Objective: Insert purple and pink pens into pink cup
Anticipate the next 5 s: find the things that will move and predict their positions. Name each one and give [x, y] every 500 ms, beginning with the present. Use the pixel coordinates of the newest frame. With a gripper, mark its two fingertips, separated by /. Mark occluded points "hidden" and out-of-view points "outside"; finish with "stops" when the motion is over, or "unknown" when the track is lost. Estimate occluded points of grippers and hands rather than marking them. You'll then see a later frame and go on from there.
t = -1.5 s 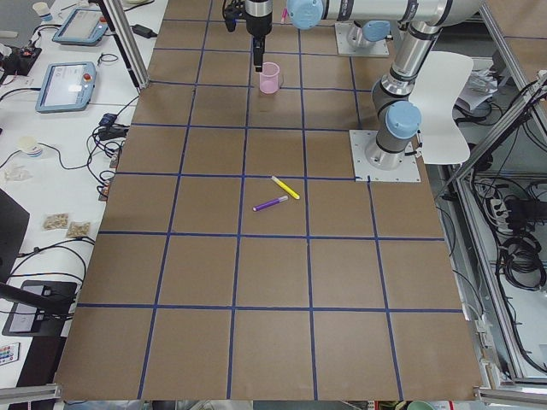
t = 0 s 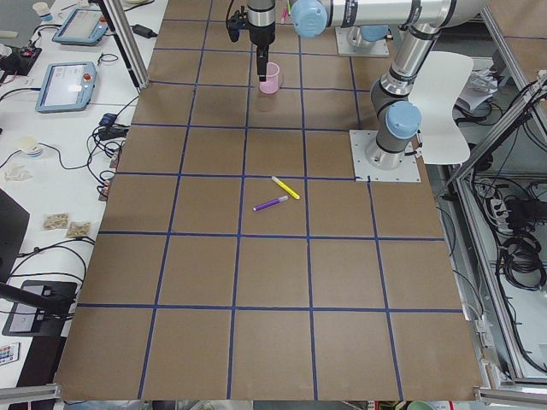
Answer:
left gripper: [262, 81]/[262, 74] [260, 120]/[260, 112] [258, 158]/[258, 150] [257, 185]/[257, 176] [257, 200]/[257, 191] [258, 214]/[257, 205] [257, 214]/[257, 206] [257, 214]/[256, 207] [256, 213]/[255, 207] [255, 212]/[254, 207] [251, 211]/[251, 205]

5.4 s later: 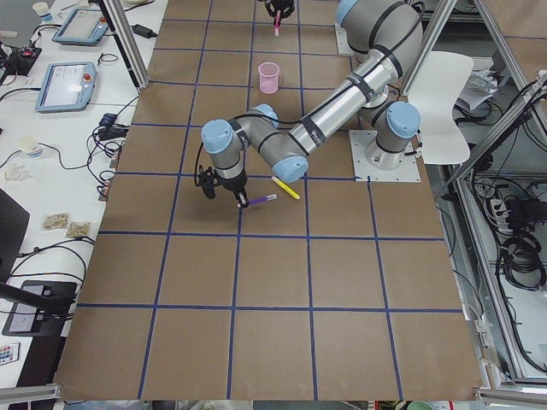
purple pen: [257, 201] [258, 200] [258, 198] [258, 197] [257, 196] [255, 195] [244, 170] [228, 122] [227, 84] [241, 68] [251, 59]
pink pen: [277, 24] [274, 39] [271, 53] [268, 68] [269, 71] [269, 74] [269, 74] hidden [269, 74] stops
left gripper: [244, 208]/[244, 202] [244, 206]/[244, 201] [244, 205]/[244, 200] [244, 204]/[244, 199] [243, 203]/[242, 198] [241, 201]/[241, 196] [231, 174]/[231, 170] [215, 123]/[216, 119] [216, 82]/[217, 78] [230, 68]/[231, 63] [241, 59]/[242, 55]
right gripper: [275, 17]/[280, 17] [272, 32]/[278, 32] [270, 47]/[275, 48] [267, 62]/[272, 63] [266, 64]/[272, 65] [266, 65]/[273, 67] [258, 44]/[273, 49] [249, 8]/[268, 16] outside outside outside

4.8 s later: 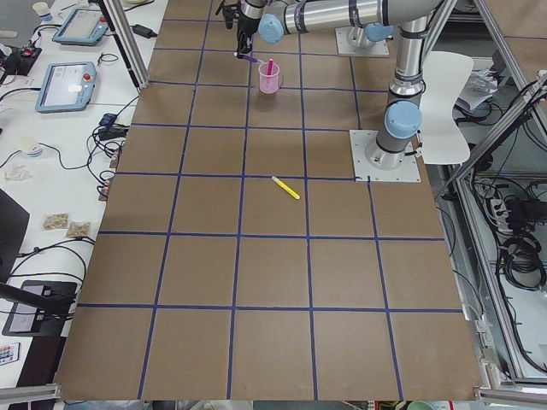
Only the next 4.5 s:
purple pen: [250, 58] [255, 62] [260, 65] [263, 68] [264, 71] [266, 74] stops
left gripper: [239, 58]/[240, 54] [246, 61]/[246, 57] [252, 64]/[253, 61] [255, 67]/[256, 63] [257, 69]/[259, 64] [259, 71]/[262, 66] [257, 75]/[259, 69] [254, 78]/[256, 72] [252, 82]/[252, 75] [264, 80]/[264, 74]

